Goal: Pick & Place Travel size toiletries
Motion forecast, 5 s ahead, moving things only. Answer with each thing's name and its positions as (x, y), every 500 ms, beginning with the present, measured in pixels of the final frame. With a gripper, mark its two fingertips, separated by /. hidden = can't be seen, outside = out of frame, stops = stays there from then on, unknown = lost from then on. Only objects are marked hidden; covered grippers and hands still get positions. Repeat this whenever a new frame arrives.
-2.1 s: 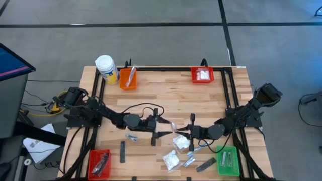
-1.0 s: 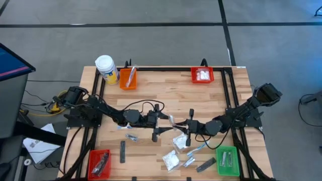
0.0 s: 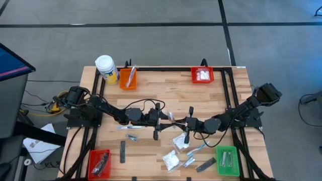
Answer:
wrapped pink toothbrush: (172, 119) (171, 119) (170, 119) (163, 111) (155, 95) (147, 79) (138, 69) (134, 72) (133, 75) stops
robot's left gripper: (175, 119)/(175, 124) (175, 123)/(175, 124) (173, 124)/(173, 125) (164, 112)/(164, 112) (156, 94)/(156, 95) (148, 80)/(148, 81) (138, 71)/(138, 72) (134, 75)/(135, 75) (132, 75)/(132, 75) stops
robot's right gripper: (172, 122)/(172, 122) (171, 124)/(172, 122) (171, 128)/(173, 120) (171, 131)/(172, 121) (168, 133)/(169, 122) (185, 102)/(188, 92) (186, 103)/(186, 92) (186, 98)/(187, 87) stops

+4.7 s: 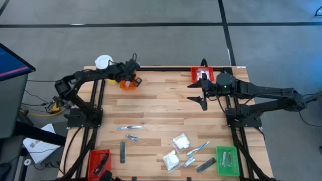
robot's left gripper: (131, 75)/(132, 75) (132, 76)/(132, 76) (130, 77)/(131, 77) (131, 78)/(132, 79) (128, 74)/(132, 78) (133, 75)/(136, 82) (135, 72)/(139, 78) (143, 83)/(145, 87) (147, 99)/(148, 104) (147, 112)/(148, 117) (145, 127)/(145, 132)
robot's right gripper: (187, 97)/(187, 87) (186, 98)/(187, 87) (187, 98)/(187, 87) (187, 98)/(187, 87) (187, 98)/(187, 88) (187, 98)/(187, 88) (187, 98)/(187, 88) (188, 99)/(188, 88) (193, 103)/(192, 92) (201, 109)/(199, 98) (203, 113)/(199, 101)

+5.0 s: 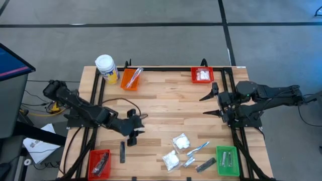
robot's left gripper: (145, 127)/(145, 132) (140, 144)/(140, 148) (134, 139)/(134, 141) (134, 134)/(135, 144) (132, 133)/(132, 143) (131, 134)/(132, 144) (132, 137)/(132, 143) (132, 139)/(132, 142) (132, 139)/(133, 141) (134, 139)/(135, 141) (137, 140)/(137, 140)

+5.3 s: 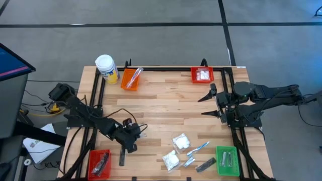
wrapped silver nail clipper: (140, 135) (147, 127) (154, 119) (161, 111) (164, 110) (167, 110) (169, 109) stops
robot's left gripper: (140, 136)/(140, 137) (153, 128)/(153, 129) (158, 117)/(158, 117) (161, 111)/(161, 111) (168, 111)/(168, 111) (168, 111)/(168, 111) (169, 109)/(169, 109) (169, 110)/(169, 110) (169, 110)/(169, 110) (168, 110)/(168, 110) (168, 111)/(169, 114)
robot's right gripper: (201, 114)/(198, 102) (197, 115)/(193, 104) (184, 117)/(181, 106) (178, 117)/(175, 105) (173, 118)/(170, 106) (173, 116)/(170, 104) (171, 116)/(169, 103) (169, 113)/(167, 101) (169, 113)/(167, 104) (168, 110)/(168, 108) (168, 110)/(168, 109)

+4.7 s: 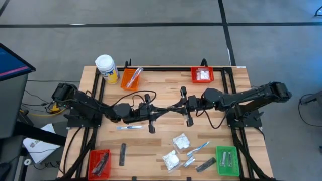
wrapped silver nail clipper: (170, 109) (170, 110) (170, 111) (185, 123) (197, 134) hidden hidden hidden hidden hidden hidden
robot's left gripper: (168, 110)/(168, 111) (167, 108)/(168, 114) (162, 104)/(167, 116) (159, 94)/(165, 105) (143, 73)/(150, 83) (151, 81)/(157, 92) stops
robot's right gripper: (168, 109)/(168, 109) (168, 109)/(168, 109) (168, 110)/(168, 110) (180, 117)/(180, 117) (200, 138)/(200, 138) (217, 152)/(217, 152) (227, 158)/(227, 158) (229, 158)/(229, 157) (228, 156)/(229, 155) (227, 156)/(229, 155) (226, 159)/(229, 157)

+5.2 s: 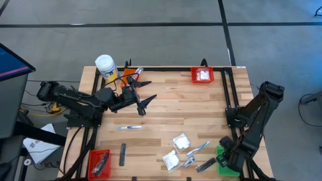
bag of cotton balls: (181, 142) (181, 142) (181, 142) (181, 142) (181, 142) (180, 141) (176, 139) (172, 136) (169, 132) (166, 128) (163, 125)
robot's left gripper: (152, 82)/(157, 94) (153, 84)/(158, 97) (154, 91)/(158, 104) (155, 98)/(157, 110) (155, 105)/(156, 118) (154, 110)/(155, 123) (154, 110)/(155, 123) (154, 110)/(155, 123) (150, 114)/(152, 125) (151, 129)/(152, 136) (155, 130)/(155, 137)
robot's right gripper: (227, 159)/(230, 157) (222, 151)/(224, 150) (214, 145)/(216, 143) (207, 139)/(208, 136) (193, 137)/(194, 134) (187, 142)/(186, 139) (189, 147)/(188, 145) (178, 136)/(178, 136) (170, 128)/(170, 128) (169, 127)/(169, 127) (168, 125)/(168, 125)

